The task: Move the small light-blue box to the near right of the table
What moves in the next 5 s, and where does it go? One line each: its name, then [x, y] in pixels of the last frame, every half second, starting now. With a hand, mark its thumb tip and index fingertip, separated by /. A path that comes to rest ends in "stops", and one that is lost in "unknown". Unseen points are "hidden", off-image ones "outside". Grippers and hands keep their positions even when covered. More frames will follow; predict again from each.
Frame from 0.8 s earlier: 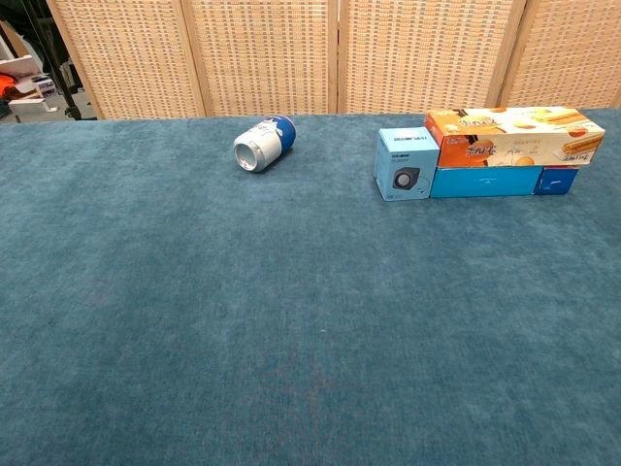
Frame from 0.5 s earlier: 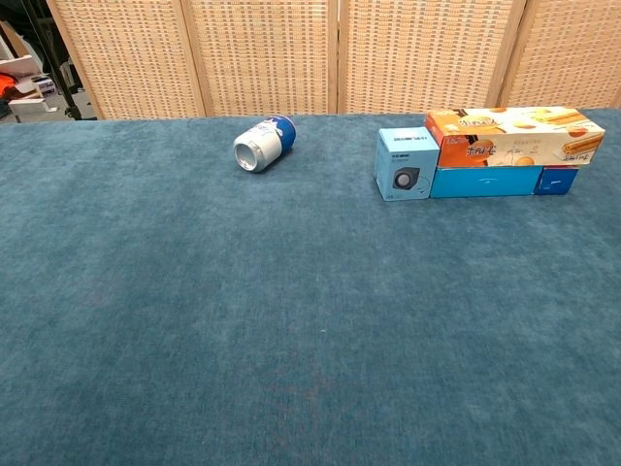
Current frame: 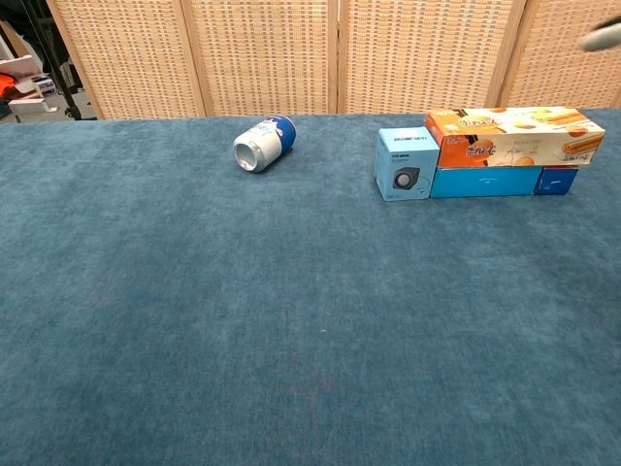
small light-blue speaker box: [406, 163] [406, 163] [406, 163] [406, 163] [393, 148] [405, 122] [506, 161] [568, 249] [551, 268] [545, 270] [540, 261]
five-fingered robot hand: [619, 136]/[582, 45] [486, 147]/[430, 60] [441, 163]/[396, 88] [421, 180]/[381, 115] [400, 163]/[363, 101] [410, 136]/[368, 69] [529, 179]/[464, 100] [597, 266]/[528, 191] [580, 280]/[503, 181] [594, 298]/[499, 187] [557, 273]/[490, 215]

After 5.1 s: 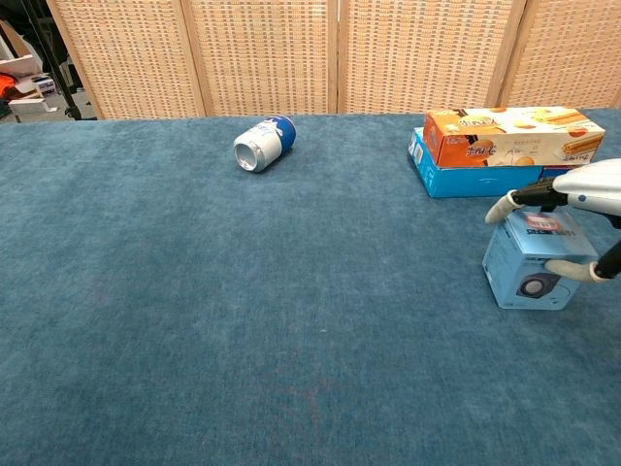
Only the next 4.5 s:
small light-blue speaker box: [539, 259] [521, 249] [540, 287] [536, 289] [532, 284] [532, 282] [524, 271] [528, 293] [542, 311] [549, 296]
five-fingered robot hand: [546, 265]/[487, 220] [534, 237]/[484, 202] [551, 267]/[487, 216] [570, 254]/[493, 163] [571, 303]/[493, 195] [557, 314]/[495, 211] [546, 291]/[492, 207] [554, 297]/[490, 239] [558, 292]/[487, 247] [546, 259]/[482, 208]

